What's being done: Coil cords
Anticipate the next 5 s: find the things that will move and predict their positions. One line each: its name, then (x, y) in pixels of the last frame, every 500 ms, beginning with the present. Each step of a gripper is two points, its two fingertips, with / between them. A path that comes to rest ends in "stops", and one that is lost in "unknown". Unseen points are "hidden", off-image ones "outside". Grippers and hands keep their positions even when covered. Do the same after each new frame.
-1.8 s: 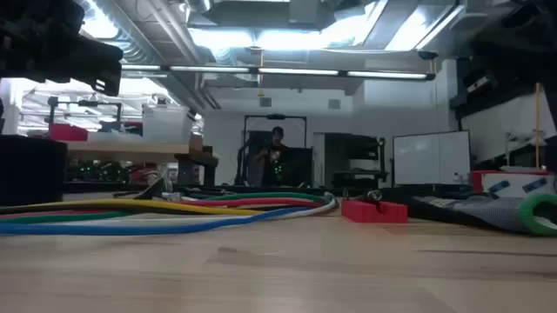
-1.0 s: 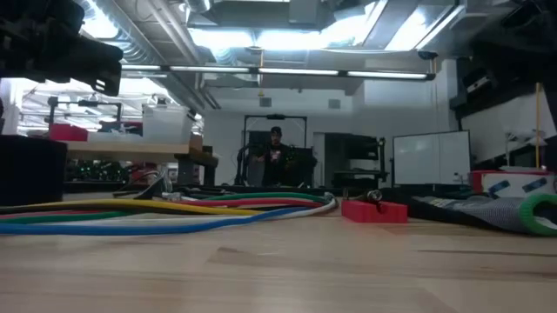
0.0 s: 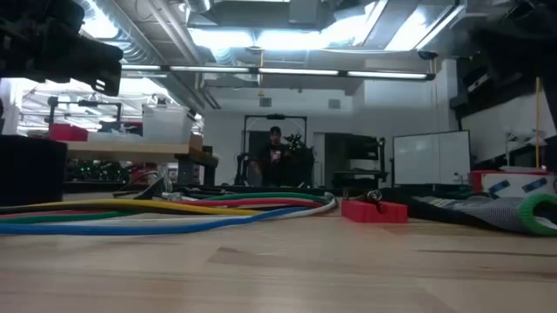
white box with red lid: (515, 184) (515, 184) (515, 184) (515, 184) (515, 184) (515, 184) (515, 184) (515, 184) (515, 184) (523, 184) (528, 184)
robot's left gripper: (117, 58)/(117, 58) (121, 21)/(121, 21) (133, 5)/(133, 4) (152, 56)/(148, 39) (153, 66)/(151, 51) (153, 69)/(151, 54) (153, 69)/(151, 54) (153, 69)/(151, 54) (153, 69)/(151, 54) (153, 69)/(151, 54) (152, 77)/(151, 63)
robot's right gripper: (473, 34)/(468, 39) (447, 25)/(444, 30) (443, 33)/(437, 44) (436, 56)/(429, 77) (436, 87)/(434, 102) (426, 111)/(429, 117) (431, 157)/(437, 157) (435, 170)/(441, 173) (435, 168)/(442, 174) (450, 200)/(456, 205) (446, 201)/(452, 206)

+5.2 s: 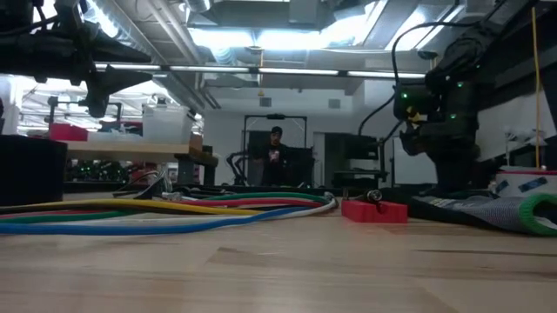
black spool with green cord: hidden hidden hidden (374, 162) (319, 90) (304, 84) (290, 79) (284, 80) (284, 82) (280, 69) (274, 46)
robot's left gripper: (152, 77)/(151, 62) (152, 76)/(151, 62) (152, 77)/(151, 62) (152, 77)/(151, 62) (155, 75)/(154, 59) (172, 51)/(170, 36) (215, 47)/(216, 35) (264, 60)/(267, 49) (259, 78)/(262, 66) (254, 84)/(259, 74) (263, 60)/(268, 48)
robot's right gripper: (439, 199)/(445, 204) (417, 194)/(424, 199) (411, 190)/(413, 192) (383, 169)/(385, 173) (319, 84)/(320, 88) (302, 54)/(301, 58) (291, 60)/(291, 61) (287, 78)/(288, 79) (288, 79)/(289, 80) (280, 58)/(281, 59) (276, 37)/(277, 39)

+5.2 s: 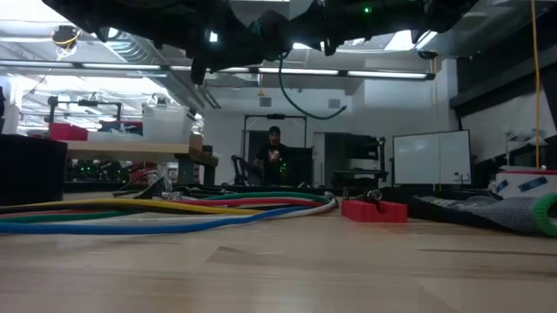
black spool with green cord: (272, 37) (272, 37) (273, 24) (272, 11) (273, 33) (275, 51) (276, 55) (275, 49) (273, 23) (272, 3) (277, 1)
robot's left gripper: (263, 59)/(267, 49) (266, 50)/(266, 49) (264, 55)/(264, 54) (249, 96)/(249, 96) (251, 94)/(255, 88) (260, 81)/(267, 67) (264, 71)/(268, 62) (266, 63)/(267, 63) (261, 77)/(261, 77) (257, 87)/(258, 86) (243, 113)/(249, 104)
robot's right gripper: (276, 34)/(277, 37) (276, 34)/(277, 36) (276, 25)/(278, 28) outside/(278, 0) (276, 34)/(278, 36) (281, 54)/(282, 56) (279, 51)/(281, 53) (279, 45)/(281, 47) (279, 16)/(282, 19) outside outside

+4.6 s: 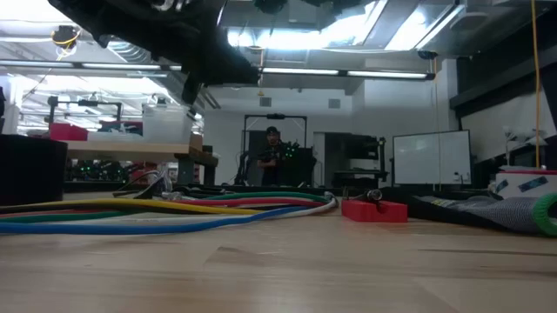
black spool with green cord: (272, 2) (278, 1) (278, 34) (274, 31) (270, 28) (266, 25) stops
robot's left gripper: (256, 90)/(257, 88) (244, 112)/(250, 102) (254, 73)/(260, 63) (248, 35)/(251, 23) (250, 32)/(251, 19) (251, 26)/(252, 19) (253, 14)/(254, 12) (257, 25)/(258, 18) (258, 22)/(258, 21) (257, 22)/(258, 20) (257, 16)/(259, 8)
robot's right gripper: outside outside (283, 30)/(286, 31) (276, 26)/(278, 28) (274, 20)/(275, 23) (274, 19)/(275, 22) stops

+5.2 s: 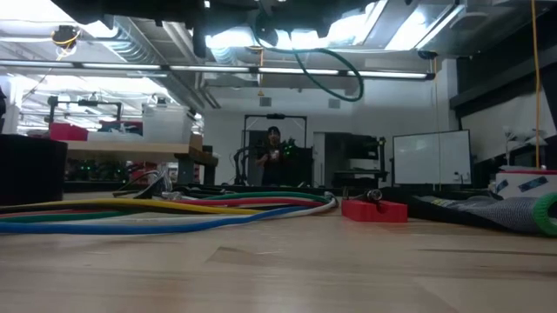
black spool with green cord: (265, 22) (265, 23) (265, 23) (264, 22) (263, 24) (261, 30) (261, 22) (261, 13) (259, 25) (256, 42) (255, 43)
robot's left gripper: (257, 16)/(258, 9) (257, 18)/(258, 13) (257, 18)/(258, 13) (257, 19)/(258, 18) (256, 26)/(256, 26) (250, 27)/(250, 27) (249, 18)/(249, 18) (251, 8)/(251, 8) (249, 22)/(249, 22) (246, 43)/(246, 43) (248, 29)/(248, 29)
robot's right gripper: (273, 16)/(274, 19) (273, 17)/(274, 20) (273, 17)/(274, 20) (272, 15)/(273, 18) (270, 4)/(272, 13) (278, 25)/(283, 42) (282, 41)/(290, 54) (286, 49)/(295, 58) (282, 40)/(289, 53) (284, 46)/(291, 55) (281, 56)/(287, 65)

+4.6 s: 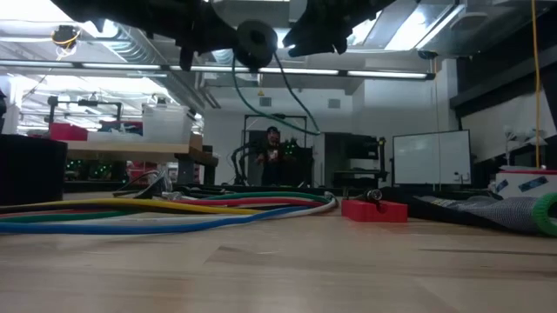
black spool with green cord: (255, 45) (255, 42) (256, 39) (254, 44) (254, 39) (244, 32) (228, 29) (222, 54) (217, 70) (214, 50) (211, 31)
robot's left gripper: (246, 41)/(246, 41) (248, 27)/(248, 27) (248, 29)/(248, 29) (246, 41)/(246, 41) (246, 36)/(246, 36) (239, 15)/(239, 15) (220, 28)/(220, 28) (214, 55)/(214, 55) (211, 61)/(211, 61) (222, 25)/(222, 25) (223, 2)/(223, 2)
robot's right gripper: (284, 47)/(292, 56) (279, 62)/(285, 70) (282, 69)/(282, 70) (272, 20)/(273, 21) (261, 1)/(261, 2) (289, 52)/(289, 52) (306, 50)/(306, 50) outside outside (300, 36)/(300, 36) (329, 58)/(329, 58)

